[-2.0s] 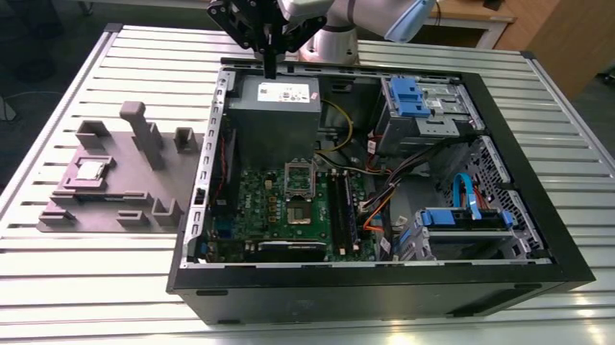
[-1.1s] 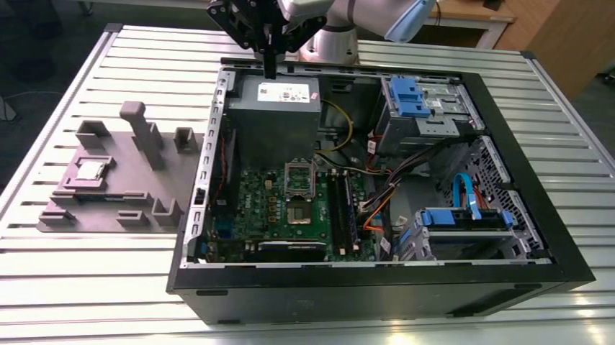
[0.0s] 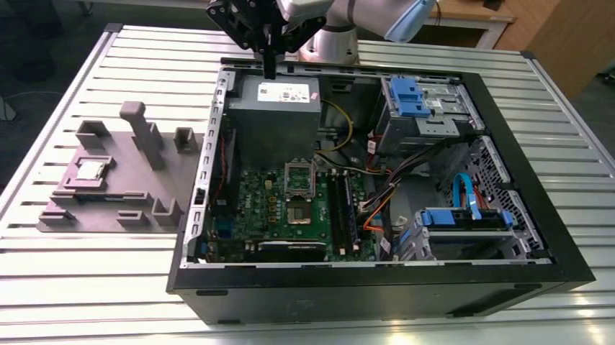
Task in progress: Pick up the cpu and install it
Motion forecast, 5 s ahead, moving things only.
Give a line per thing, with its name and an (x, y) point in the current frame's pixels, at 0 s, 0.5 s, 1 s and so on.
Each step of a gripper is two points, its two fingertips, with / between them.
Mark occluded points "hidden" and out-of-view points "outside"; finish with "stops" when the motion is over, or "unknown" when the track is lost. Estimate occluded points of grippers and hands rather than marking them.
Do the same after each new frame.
gripper: (271, 76)/(271, 76) (271, 76)/(271, 76) (270, 76)/(269, 76) (269, 76)/(269, 76) (267, 76)/(267, 76) (266, 76)/(266, 76) (266, 76)/(266, 76) (264, 76)/(264, 76) (262, 76)/(262, 76) stops

